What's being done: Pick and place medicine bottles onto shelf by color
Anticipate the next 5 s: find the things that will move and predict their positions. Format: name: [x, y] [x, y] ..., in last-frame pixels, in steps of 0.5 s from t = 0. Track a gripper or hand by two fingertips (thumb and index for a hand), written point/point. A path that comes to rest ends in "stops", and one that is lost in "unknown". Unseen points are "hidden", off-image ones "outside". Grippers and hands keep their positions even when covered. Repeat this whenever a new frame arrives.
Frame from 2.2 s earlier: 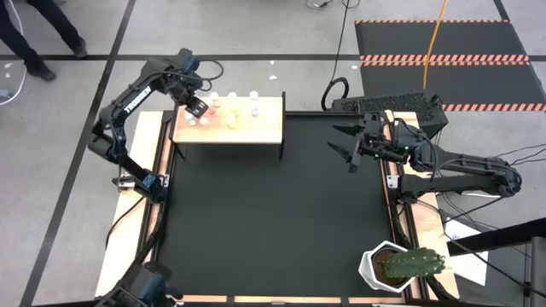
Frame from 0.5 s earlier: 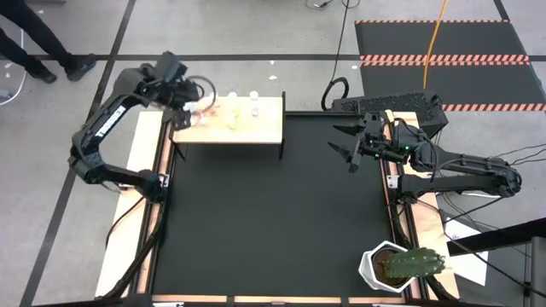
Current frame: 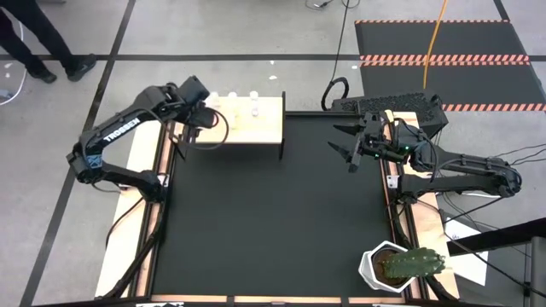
human hand: outside outside [173, 301]/[152, 301] [174, 298]/[153, 297] [175, 295]/[154, 294] [175, 296]/[154, 297] [168, 300]/[148, 303] [157, 301]/[141, 305] outside outside outside

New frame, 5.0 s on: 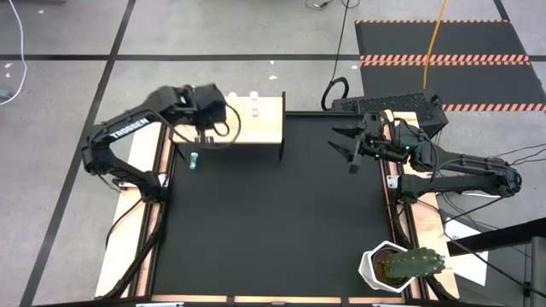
left gripper: [211, 123]/[199, 125] [207, 117]/[193, 122] [203, 131]/[191, 122] [207, 129]/[196, 121] [214, 127]/[205, 123] [221, 125]/[216, 126] [235, 125]/[233, 130] [273, 129]/[278, 137] [277, 131]/[280, 139] [281, 131]/[281, 141] [284, 126]/[281, 141]
right gripper: [332, 129]/[328, 141] [331, 131]/[328, 142] [329, 137]/[326, 148] [329, 139]/[326, 152] [325, 141]/[322, 153] [320, 142]/[317, 154] [311, 141]/[309, 154] [290, 135]/[288, 152] [287, 140]/[285, 152] [284, 145]/[282, 152] [284, 144]/[282, 151]

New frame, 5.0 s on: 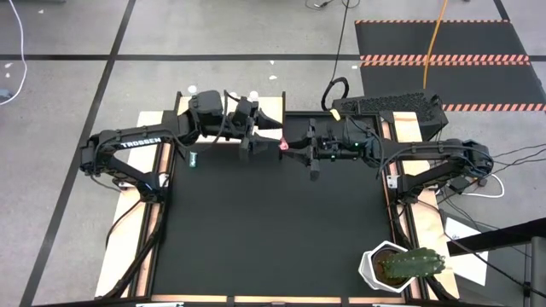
red bottle with white cap: [282, 142] [282, 138] [282, 135] [283, 133] [279, 125] [246, 117] [214, 114] [212, 120] stops
left gripper: [284, 126]/[281, 141] [284, 125]/[281, 140] [283, 124]/[281, 140] [283, 122]/[282, 132] [278, 112]/[278, 120] [245, 105]/[247, 114] [213, 102]/[218, 109] [210, 110]/[215, 116] [208, 110]/[216, 118] [204, 113]/[214, 126] [196, 152]/[201, 159]
right gripper: [284, 144]/[282, 151] [285, 142]/[283, 148] [286, 139]/[284, 146] [286, 138]/[285, 144] [284, 132]/[283, 140] [292, 122]/[285, 137] [295, 126]/[288, 140] [297, 121]/[289, 135] [297, 121]/[289, 135] [303, 119]/[296, 133] [309, 126]/[300, 139]

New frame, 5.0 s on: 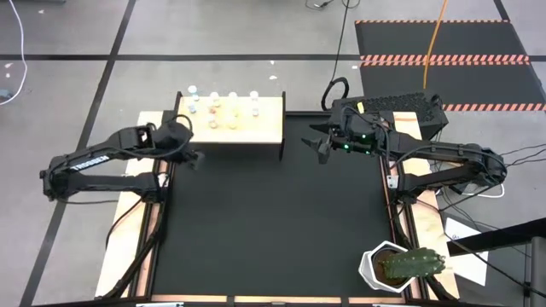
teal bottle with white cap: hidden hidden hidden [194, 159] [194, 159] [194, 159] [194, 159] [220, 170] [247, 176] [264, 174] [265, 172]
left gripper: [196, 152]/[201, 159] [201, 155]/[201, 169] [203, 156]/[203, 170] [203, 159]/[193, 169] [200, 162]/[188, 165] [200, 162]/[189, 164] [198, 162]/[190, 163] [219, 172]/[219, 176] [243, 178]/[246, 184] [259, 178]/[261, 184] [259, 175]/[262, 181]
right gripper: [309, 126]/[300, 139] [308, 131]/[301, 146] [321, 137]/[315, 153] [328, 149]/[323, 164] [336, 148]/[330, 163] [336, 148]/[330, 162] [334, 147]/[329, 159] [321, 154]/[316, 165] [304, 162]/[302, 175] [289, 167]/[289, 182] [281, 165]/[281, 180]

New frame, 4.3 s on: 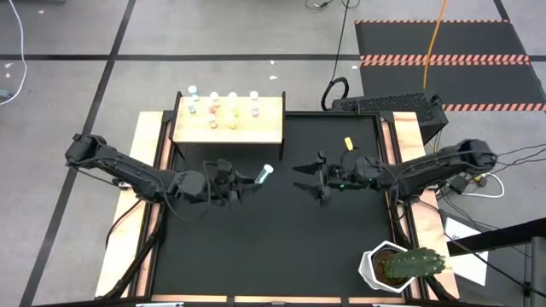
teal bottle with white cap: [264, 175] [265, 173] [266, 171] [267, 169] [267, 166] [270, 165] [274, 166] [277, 163] [278, 164] [279, 167] [269, 157]
left gripper: [258, 179]/[261, 185] [259, 176]/[262, 182] [260, 174]/[263, 180] [261, 171]/[264, 178] [261, 167]/[264, 175] [264, 166]/[268, 174] [269, 167]/[272, 175] [253, 152]/[258, 172] [264, 153]/[266, 172] [282, 159]/[282, 173] [272, 148]/[270, 161]
right gripper: [292, 168]/[293, 183] [284, 166]/[284, 181] [277, 163]/[276, 179] [272, 162]/[271, 177] [272, 162]/[270, 177] [273, 159]/[272, 174] [274, 163]/[273, 172] [275, 163]/[274, 170] [275, 164]/[275, 170] [276, 165]/[276, 172] [278, 158]/[278, 169]

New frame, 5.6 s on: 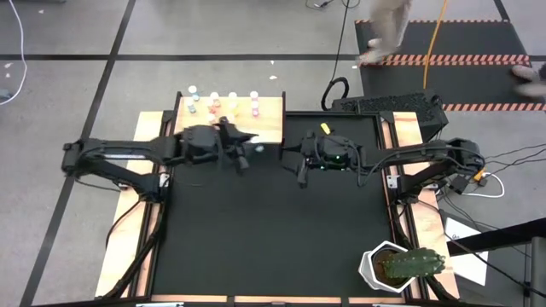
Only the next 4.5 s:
teal bottle with white cap: [257, 144] [191, 120] [185, 118] [187, 117] [189, 117] stops
left gripper: [258, 135]/[257, 146] [190, 113]/[197, 119] [183, 115]/[190, 118] [184, 113]/[192, 117] [185, 112]/[194, 116] [185, 110]/[198, 116] [185, 107]/[197, 115] [203, 127]/[208, 132] [219, 154]/[219, 156] [218, 167]/[218, 169]
right gripper: [281, 148]/[281, 165] [290, 134]/[286, 151] [290, 131]/[285, 148] [290, 131]/[285, 148] [290, 131]/[285, 148] [290, 131]/[285, 148] [295, 129]/[290, 145] [320, 139]/[318, 148] [342, 154]/[342, 157] [342, 161]/[342, 163]

